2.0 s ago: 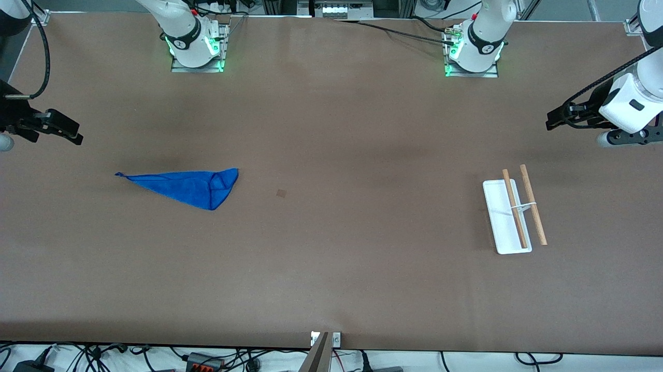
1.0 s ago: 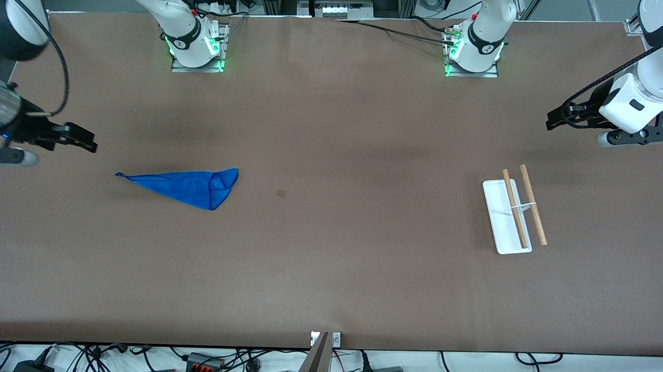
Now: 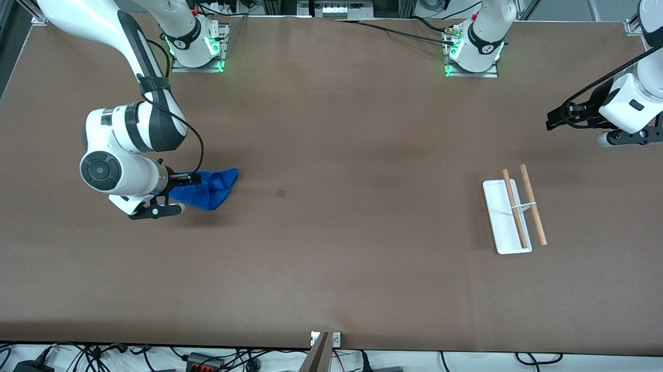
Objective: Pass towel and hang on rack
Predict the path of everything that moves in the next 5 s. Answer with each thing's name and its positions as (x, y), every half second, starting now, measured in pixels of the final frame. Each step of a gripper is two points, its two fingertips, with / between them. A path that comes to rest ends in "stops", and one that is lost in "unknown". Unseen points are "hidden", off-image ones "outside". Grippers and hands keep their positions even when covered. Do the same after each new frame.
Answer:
blue towel: (193, 187) (193, 187) (193, 187) (193, 187) (193, 187) (193, 187) (197, 188) (225, 190) (282, 193) (339, 197) (374, 195)
robot's left gripper: (548, 126)/(586, 123) (548, 126)/(586, 123) (548, 126)/(586, 123) (549, 126)/(586, 123) (548, 127)/(585, 124) (548, 127)/(585, 125) (548, 127)/(585, 125) (548, 127)/(585, 125) (549, 127)/(586, 126) (547, 127)/(584, 132) (523, 138)/(549, 156)
robot's right gripper: (163, 184)/(194, 181) (180, 180)/(208, 176) (192, 182)/(207, 180) (194, 185)/(207, 183) (196, 186)/(209, 185) (202, 186)/(206, 185) (204, 188)/(204, 188) (219, 184)/(220, 184) (296, 162)/(297, 162) (366, 157)/(366, 157) (388, 150)/(388, 149)

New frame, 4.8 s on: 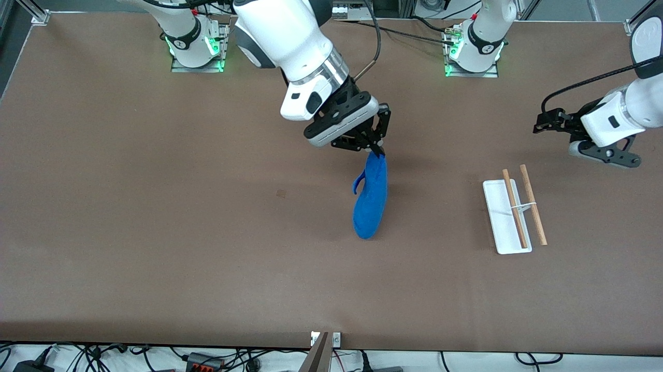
blue towel: (371, 198) (377, 192) (384, 185) (387, 180) (387, 180) (386, 183) (385, 186) (385, 187) (386, 188) (395, 196) (422, 203)
robot's left gripper: (535, 130)/(569, 139) (504, 151)/(523, 176) (448, 150)/(458, 180) (406, 152)/(418, 179) (395, 156)/(405, 183) (380, 160)/(388, 188) (377, 175)/(384, 203) (375, 191)/(380, 210) (376, 203)/(376, 204) (385, 208)/(385, 209) (411, 212)/(412, 212)
robot's right gripper: (380, 156)/(380, 156) (393, 145)/(393, 144) (400, 137)/(401, 137) (400, 137)/(401, 137) (400, 138)/(400, 138) (400, 138)/(401, 138) (404, 142)/(404, 141) (404, 142)/(405, 142) (404, 142)/(405, 142) (396, 148)/(409, 140) (372, 158)/(408, 136)

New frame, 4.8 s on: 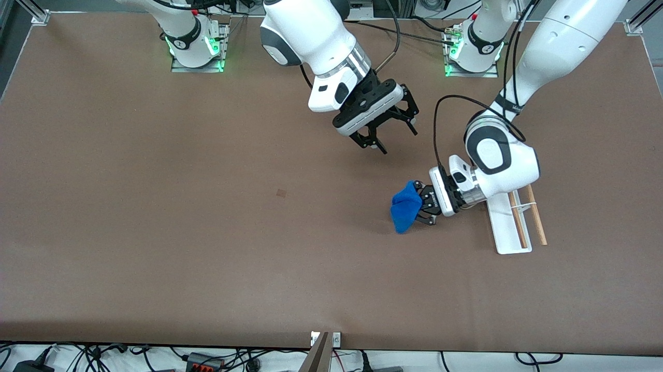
blue towel: (406, 207) (442, 198) (477, 190) (511, 185) (535, 193) (548, 202) (546, 202) (540, 200) (534, 195) stops
robot's left gripper: (398, 213)/(398, 213) (430, 209)/(430, 210) (479, 200)/(479, 201) (506, 195)/(506, 195) (536, 200)/(536, 200) (555, 208)/(555, 209) (559, 209)/(559, 209) (554, 205)/(554, 205) (541, 194)/(541, 194) (535, 187)/(535, 188) (534, 186)/(535, 189)
robot's right gripper: (386, 152)/(413, 135) (322, 171)/(361, 156) (190, 184)/(229, 184) (75, 191)/(115, 199) (8, 175)/(53, 180) (16, 161)/(60, 165) (33, 143)/(75, 147) stops

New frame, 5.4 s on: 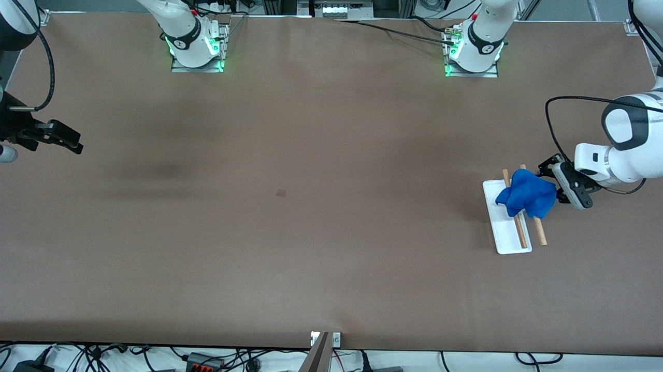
robot's left gripper: (533, 178)/(542, 194) (543, 160)/(557, 187) (551, 151)/(567, 178) (587, 132)/(612, 156) (578, 124)/(607, 142) (568, 121)/(601, 139) (552, 120)/(590, 129) (564, 114)/(606, 115) (552, 105)/(593, 106) stops

